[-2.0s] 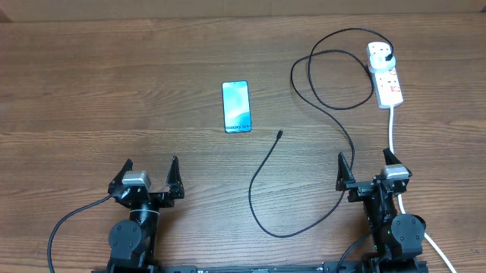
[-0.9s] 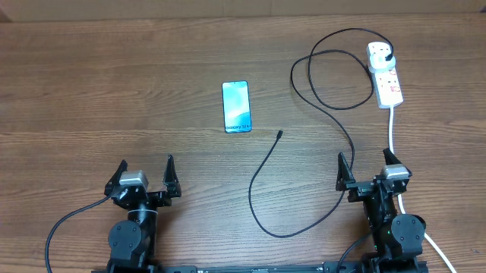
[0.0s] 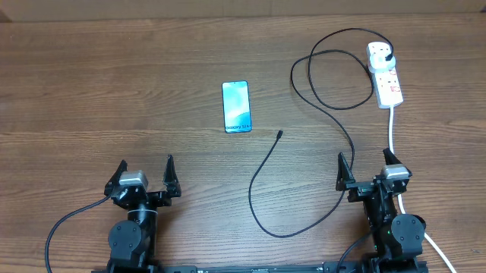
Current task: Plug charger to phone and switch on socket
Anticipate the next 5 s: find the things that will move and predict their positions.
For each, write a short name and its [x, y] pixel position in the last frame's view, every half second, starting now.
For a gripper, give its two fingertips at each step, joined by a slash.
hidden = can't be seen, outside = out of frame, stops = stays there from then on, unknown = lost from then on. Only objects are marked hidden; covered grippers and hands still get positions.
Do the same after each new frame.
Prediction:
robot's left gripper: [126, 162]/[167, 159] [126, 162]/[167, 158] [126, 162]/[167, 158] [126, 162]/[167, 159] [126, 162]/[167, 159] [125, 162]/[167, 159] [145, 153]/[186, 159] [108, 142]/[162, 157] [174, 69]/[214, 87] [201, 49]/[246, 53] [208, 77]/[247, 71]

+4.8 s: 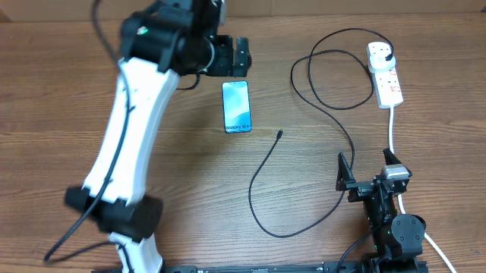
robot's left gripper: [205, 63]/[247, 63] [206, 87]/[244, 78] [212, 99]/[248, 93] [215, 93]/[250, 89] [215, 103]/[249, 100] [216, 106]/[249, 103] [221, 108]/[254, 106] [221, 111]/[253, 110] [214, 107]/[246, 105] stops

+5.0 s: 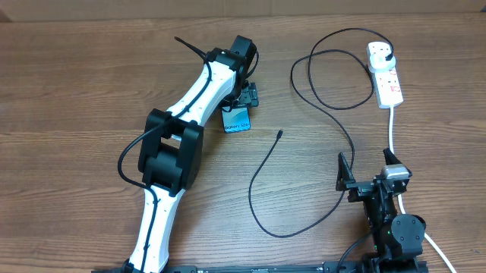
blue-screen smartphone: [235, 107] [235, 107] [235, 107] [235, 107] [235, 107] [235, 107] [233, 112] [232, 118] [237, 114] [245, 105] [253, 79]
robot's left gripper: [215, 108]/[247, 104] [215, 108]/[247, 103] [215, 109]/[247, 103] [215, 110]/[247, 104] [216, 110]/[246, 105] [220, 110]/[243, 105] [220, 113]/[242, 109] [220, 120]/[242, 114] [225, 121]/[245, 113] [239, 108]/[256, 94] [249, 87]/[256, 65]

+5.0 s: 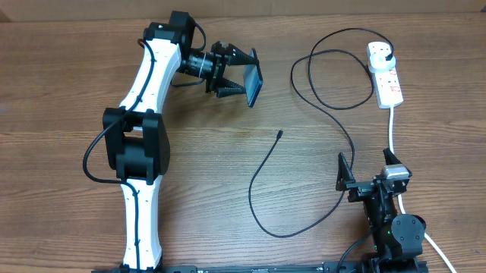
blue-screen smartphone: [253, 79] [254, 71] [249, 68] [248, 67] [250, 70] [253, 73] [255, 77] [261, 82] [265, 85] stops
robot's left gripper: [249, 87]/[256, 65] [252, 80]/[255, 55] [247, 77]/[249, 51] [245, 77]/[247, 50] [245, 77]/[247, 50] [250, 83]/[255, 58] [253, 86]/[258, 61] [260, 93]/[268, 69] [262, 95]/[270, 71] stops
robot's right gripper: [344, 155]/[385, 150] [344, 155]/[385, 150] [332, 158]/[369, 146] [327, 164]/[353, 146] [302, 129]/[305, 99] [279, 123]/[303, 131] [291, 87]/[320, 96] [270, 101]/[306, 109] [268, 87]/[298, 93] [265, 85]/[285, 91] [263, 90]/[278, 95]

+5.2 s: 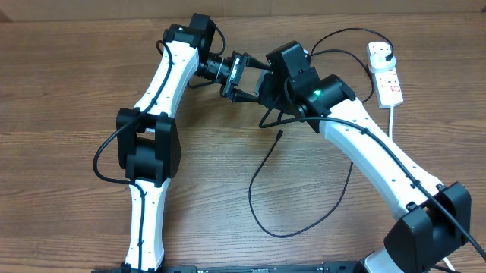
blue-screen smartphone: [265, 86] [265, 86] [265, 86] [265, 86] [265, 85] [270, 83] [292, 80] [286, 79] [275, 74] [263, 73] [259, 72]
robot's left gripper: [264, 97]/[272, 73] [264, 97]/[273, 74] [264, 97]/[273, 74] [264, 97]/[273, 74] [263, 98]/[274, 71] [253, 88]/[265, 53] [221, 65]/[230, 36] [173, 59]/[207, 47] [164, 67]/[198, 42] [183, 67]/[210, 34] [221, 82]/[238, 50]
robot's right gripper: [264, 90]/[278, 94] [266, 91]/[275, 94] [268, 91]/[273, 93] [269, 91]/[273, 92] [272, 91]/[272, 92] [278, 91]/[278, 91] [295, 84]/[295, 84] [290, 82]/[290, 82] [282, 77]/[282, 77] [273, 76]/[273, 76] [271, 75]/[271, 75]

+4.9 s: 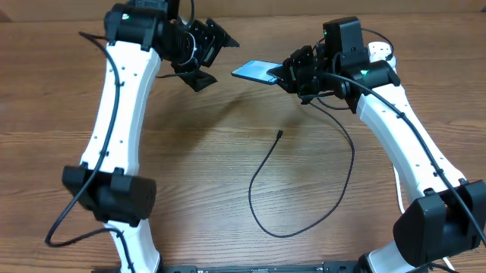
blue-screen smartphone: [258, 72] [260, 71] [257, 73] [254, 74] [252, 74] [246, 67] [243, 69] [244, 69] [244, 66] [245, 63] [246, 62]
robot's left gripper: [218, 79]/[235, 48] [227, 86]/[244, 49] [228, 82]/[245, 46] [227, 84]/[246, 47] [230, 84]/[248, 47] [232, 82]/[248, 45] [237, 80]/[251, 47] [239, 74]/[250, 44] [240, 71]/[248, 41] [240, 66]/[245, 46] [240, 63]/[244, 50]
robot's right gripper: [271, 76]/[271, 76] [273, 74]/[273, 74] [270, 76]/[270, 76] [268, 77]/[268, 77] [266, 77]/[266, 77] [260, 68]/[260, 68] [252, 72]/[252, 72] [249, 71]/[249, 71] [249, 67]/[249, 67] stops

